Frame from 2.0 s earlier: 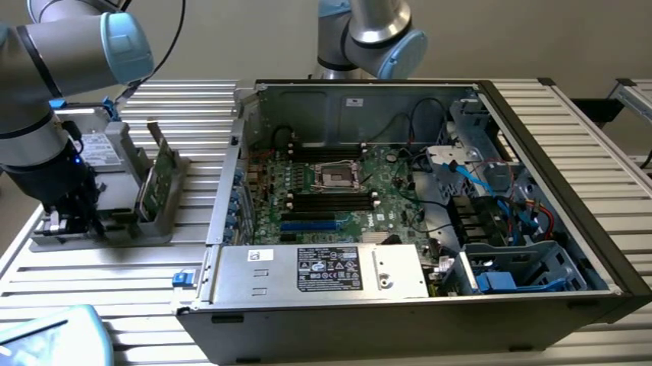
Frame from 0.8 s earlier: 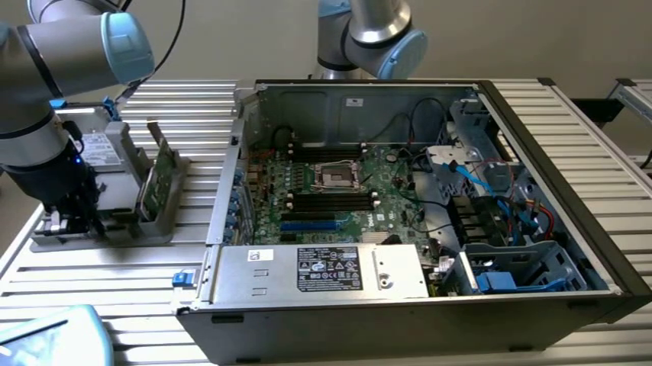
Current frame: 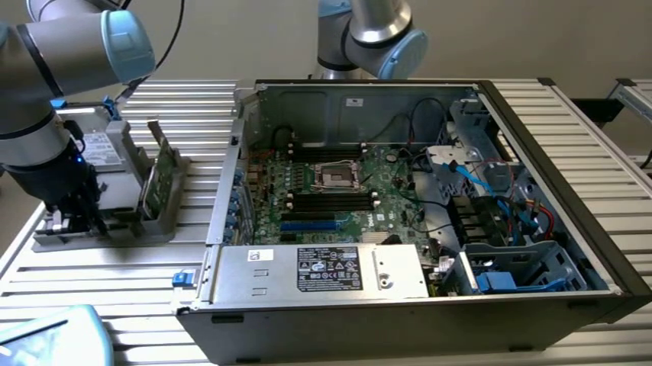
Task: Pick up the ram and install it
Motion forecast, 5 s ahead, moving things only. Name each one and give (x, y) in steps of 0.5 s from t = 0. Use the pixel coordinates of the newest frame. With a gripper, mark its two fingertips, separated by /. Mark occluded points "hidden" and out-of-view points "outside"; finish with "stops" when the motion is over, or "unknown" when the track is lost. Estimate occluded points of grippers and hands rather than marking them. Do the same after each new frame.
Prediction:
green RAM stick: (88, 230) (88, 229) (88, 228) (87, 226) (84, 223) (81, 220) (77, 214) (73, 209) (68, 203) (67, 197) (74, 190)
gripper: (97, 230)/(96, 232) (97, 228)/(96, 231) (96, 227)/(96, 229) (95, 225)/(95, 227) (94, 223)/(94, 226) (92, 220)/(92, 223) (88, 214)/(87, 217) (83, 207)/(83, 210) (81, 203)/(80, 205) (81, 196)/(80, 199) (90, 189)/(89, 191)

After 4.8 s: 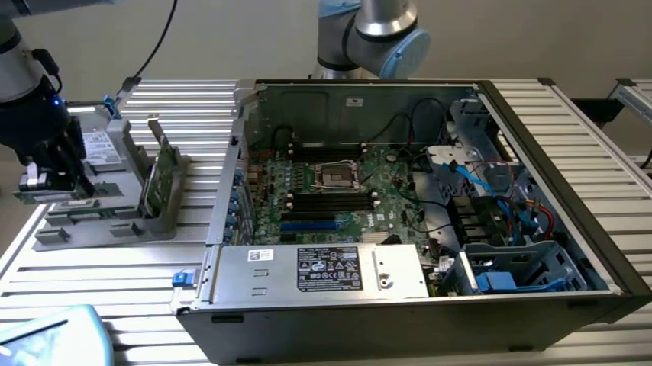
green RAM stick: (69, 193) (81, 186) (93, 178) (102, 169) (111, 160) (119, 151) (128, 142) (137, 134) (147, 129) (159, 125) (171, 124)
gripper: (85, 192)/(84, 194) (98, 184)/(97, 186) (111, 175)/(111, 177) (121, 166)/(120, 168) (131, 157)/(131, 159) (141, 148)/(140, 151) (150, 139)/(150, 142) (160, 131)/(159, 134) (171, 125)/(171, 128) (182, 122)/(182, 125) (196, 122)/(196, 125)

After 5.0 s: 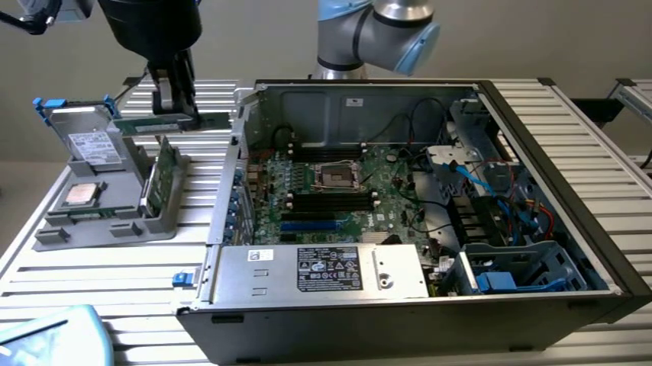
green RAM stick: (171, 124) (186, 124) (204, 125) (219, 126) (236, 126) (252, 127) (271, 127) (290, 129) (307, 134) (313, 139) (318, 143)
gripper: (196, 122)/(196, 125) (209, 123)/(209, 126) (224, 123)/(225, 126) (240, 124)/(240, 127) (255, 125)/(256, 128) (271, 125)/(272, 128) (289, 125)/(290, 128) (308, 127)/(308, 130) (323, 132)/(324, 135) (330, 137)/(331, 140) (335, 141)/(335, 144)

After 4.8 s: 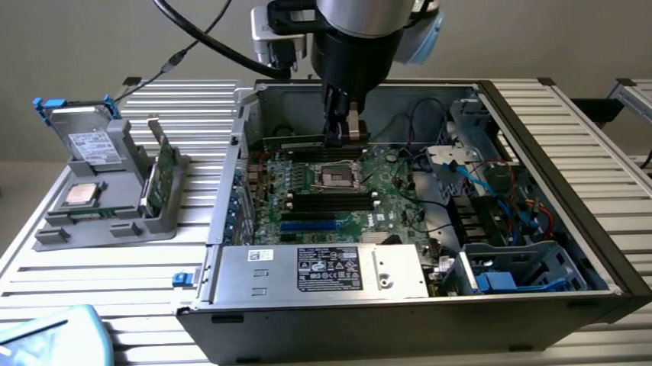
green RAM stick: (317, 141) (321, 145) (325, 149) (328, 153) (331, 156) (335, 159) (338, 162) stops
gripper: (333, 139)/(333, 142) (337, 143)/(338, 146) (341, 147)/(341, 150) (344, 151)/(345, 153) (348, 154)/(348, 157) (351, 158)/(352, 161) (355, 162)/(355, 165) stops

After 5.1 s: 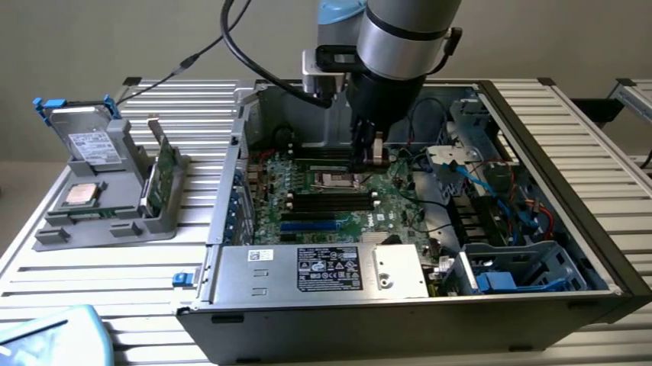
green RAM stick: (342, 165) (342, 164) (342, 166) (341, 170) (341, 174) (340, 177) (339, 180) (338, 182) (337, 185) (336, 188) (335, 190)
gripper: (355, 165)/(356, 168) (355, 163)/(355, 166) (355, 165)/(355, 168) (354, 169)/(355, 172) (354, 173)/(354, 175) (352, 176)/(353, 178) (351, 178)/(351, 180) (350, 180)/(350, 182) (348, 182)/(349, 185) (347, 185)/(348, 187) (347, 188)/(347, 190)

